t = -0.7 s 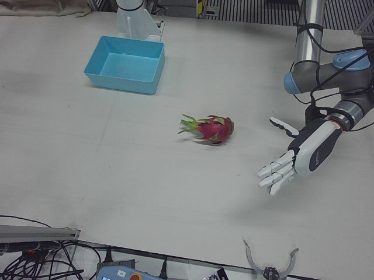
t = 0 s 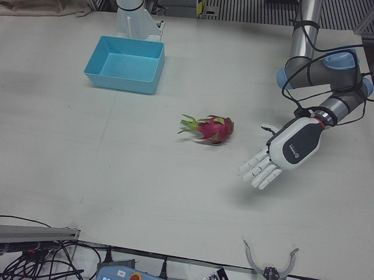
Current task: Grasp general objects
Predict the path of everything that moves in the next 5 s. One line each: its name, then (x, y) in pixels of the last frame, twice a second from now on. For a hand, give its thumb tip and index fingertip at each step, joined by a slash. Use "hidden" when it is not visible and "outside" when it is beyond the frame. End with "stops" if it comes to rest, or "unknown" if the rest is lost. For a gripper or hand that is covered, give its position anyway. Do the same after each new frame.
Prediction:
pink dragon fruit: (213, 128) (213, 128) (213, 128) (210, 128) (206, 127) (204, 125) (204, 120) (195, 113) (183, 93) (171, 73) (148, 54)
white robot hand: (261, 126)/(239, 169) (250, 124)/(224, 162) (239, 121)/(208, 154) (232, 118)/(200, 149) (226, 115)/(195, 144) (222, 110)/(193, 139) (218, 103)/(196, 134) (208, 104)/(189, 129) (196, 86)/(175, 109) (184, 67)/(160, 89) (162, 51)/(134, 68)

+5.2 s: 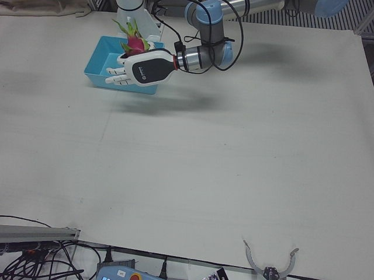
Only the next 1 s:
pink dragon fruit: (135, 45) (128, 47) (121, 48)
white robot hand: (148, 43)/(119, 58) (139, 36)/(111, 55) (130, 30)/(102, 53)

